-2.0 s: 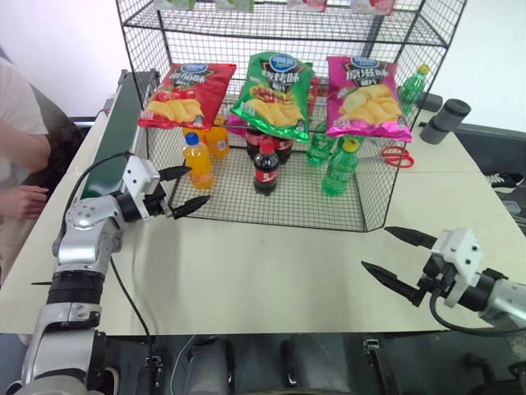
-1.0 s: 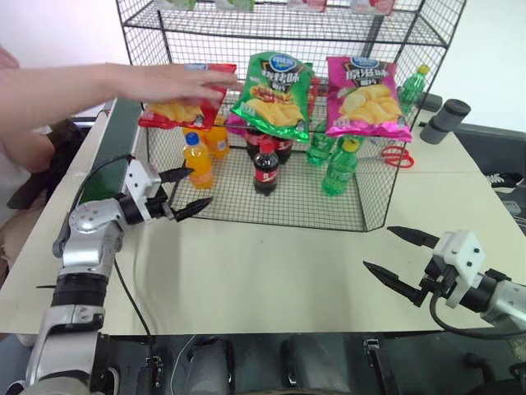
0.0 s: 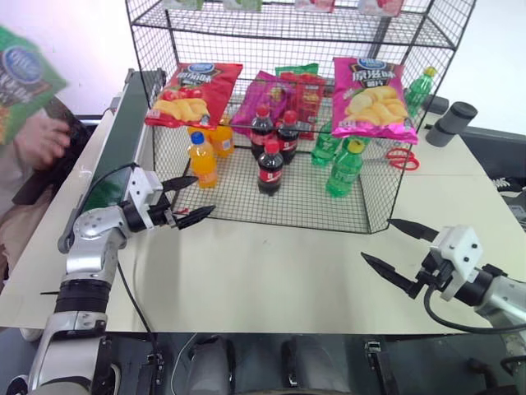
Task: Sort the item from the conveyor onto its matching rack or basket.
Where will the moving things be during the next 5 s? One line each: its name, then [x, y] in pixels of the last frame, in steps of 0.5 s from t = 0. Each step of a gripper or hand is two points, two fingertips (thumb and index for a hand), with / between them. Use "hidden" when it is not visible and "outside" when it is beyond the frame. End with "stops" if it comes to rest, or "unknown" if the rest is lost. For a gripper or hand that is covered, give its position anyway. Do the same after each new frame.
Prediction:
green chip bag: [7, 84] [3, 165] [51, 84] [137, 71] [134, 99] [125, 116] [118, 132] [109, 150] [98, 174] [92, 198] [89, 213]
left gripper: [199, 178]/[216, 206] [199, 184]/[215, 212] [198, 184]/[215, 212] [197, 183]/[213, 212] [196, 183]/[213, 211] [168, 185]/[187, 216] [113, 197]/[142, 232] [67, 211]/[90, 245] [52, 217]/[75, 252] [68, 208]/[82, 246] [77, 203]/[86, 238]
right gripper: [387, 220]/[361, 253] [381, 223]/[357, 256] [379, 220]/[354, 253] [377, 221]/[353, 255] [376, 221]/[353, 256] [346, 207]/[325, 241] [294, 204]/[281, 244] [270, 203]/[259, 243] [267, 206]/[257, 246] [266, 205]/[257, 245] [272, 201]/[260, 241]
human hand on the left: outside outside [25, 45]/[54, 53] [119, 75]/[128, 67] [104, 105]/[111, 94] [46, 185]/[54, 186] [46, 185]/[55, 188] [42, 188]/[50, 190] [37, 190]/[45, 193] stops
human hand on the right: [44, 114]/[68, 126] [7, 132]/[16, 145] outside outside outside outside outside outside outside outside outside

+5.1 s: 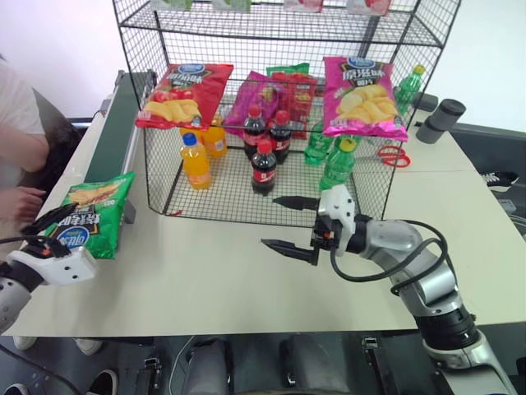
green chip bag: [89, 216] [117, 221] [151, 231] [190, 231] [221, 228] [253, 224] [275, 185] [297, 121] [300, 91] [302, 87] [288, 78]
left gripper: [79, 202]/[86, 236] [108, 211]/[108, 225] [139, 217]/[136, 227] [173, 214]/[168, 222] [198, 207]/[194, 215] [224, 201]/[219, 208] [221, 186]/[223, 201] [203, 168]/[216, 188] [203, 164]/[224, 187] [204, 169]/[228, 190] [206, 169]/[231, 189]
right gripper: [273, 200]/[261, 240] [292, 202]/[282, 238] [310, 209]/[303, 239] [321, 218]/[322, 242] [306, 225]/[304, 240] [290, 232]/[286, 239] [298, 199]/[294, 204] [316, 141]/[314, 148] [320, 105]/[316, 115] [307, 92]/[301, 100] [293, 74]/[281, 83]

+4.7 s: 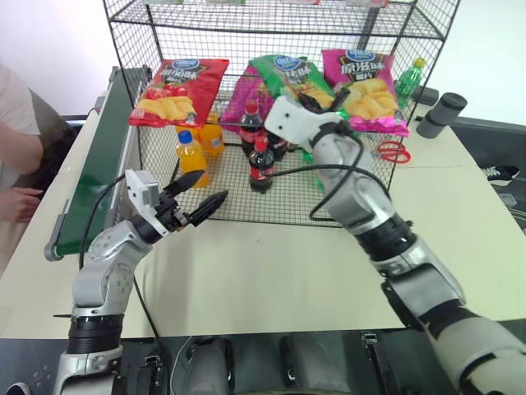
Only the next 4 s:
green chip bag: [296, 88] [284, 71] [265, 77] [262, 87] [262, 90] [262, 90] [264, 89] stops
left gripper: [205, 170]/[228, 191] [207, 168]/[233, 188] [213, 168]/[237, 189] [213, 172]/[238, 193] [213, 171]/[239, 193] [214, 169]/[239, 192] [211, 171]/[237, 193] stops
right gripper: [298, 93]/[293, 100] [289, 62]/[273, 72] [275, 54]/[247, 83] [254, 58]/[226, 94] [261, 73]/[236, 110] [276, 90]/[253, 128] [271, 106]/[252, 137] [263, 114]/[245, 143] [257, 114]/[238, 144]

